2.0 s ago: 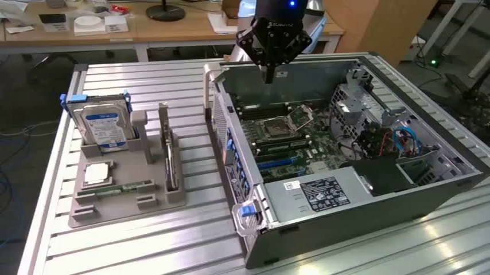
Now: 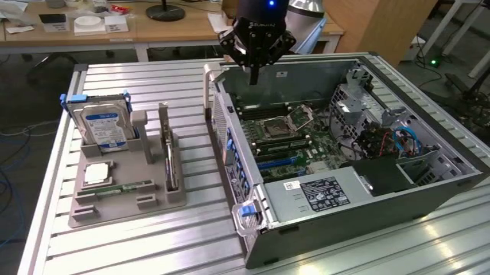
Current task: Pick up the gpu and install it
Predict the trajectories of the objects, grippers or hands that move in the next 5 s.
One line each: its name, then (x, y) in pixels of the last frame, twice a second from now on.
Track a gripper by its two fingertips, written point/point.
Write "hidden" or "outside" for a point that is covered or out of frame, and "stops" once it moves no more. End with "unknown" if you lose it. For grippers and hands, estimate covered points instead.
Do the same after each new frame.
gripper: (251, 82)/(251, 82) (246, 82)/(246, 82) (241, 82)/(240, 82) (236, 83)/(236, 83) (232, 83)/(231, 83) (227, 84)/(227, 84) (223, 84)/(223, 84) (218, 84)/(218, 84) (214, 85)/(213, 85) (210, 85)/(209, 85) (206, 85)/(205, 85)

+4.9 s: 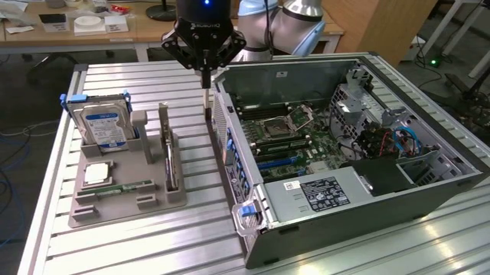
gripper: (206, 85)/(206, 85) (201, 86)/(201, 86) (197, 86)/(197, 86) (194, 86)/(193, 86) (190, 87)/(190, 87) (186, 87)/(186, 87) (182, 88)/(181, 88) (177, 88)/(176, 88) (170, 89)/(170, 89) (164, 89)/(164, 89) (158, 90)/(158, 90)

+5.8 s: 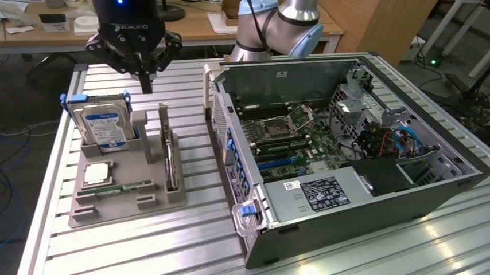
gripper: (148, 90)/(148, 90) (147, 91)/(147, 91) (147, 91)/(147, 91) (147, 91)/(146, 91) (166, 86)/(124, 89) (166, 87)/(124, 90) (166, 88)/(124, 92) (167, 90)/(125, 94) (168, 94)/(127, 98) (169, 96)/(129, 101) (171, 98)/(131, 103)

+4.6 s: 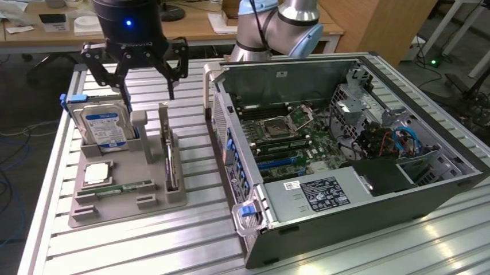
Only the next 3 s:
gripper: (169, 97)/(129, 101) (172, 99)/(132, 103) (173, 102)/(133, 106) (173, 104)/(133, 109) (174, 105)/(134, 109) stops

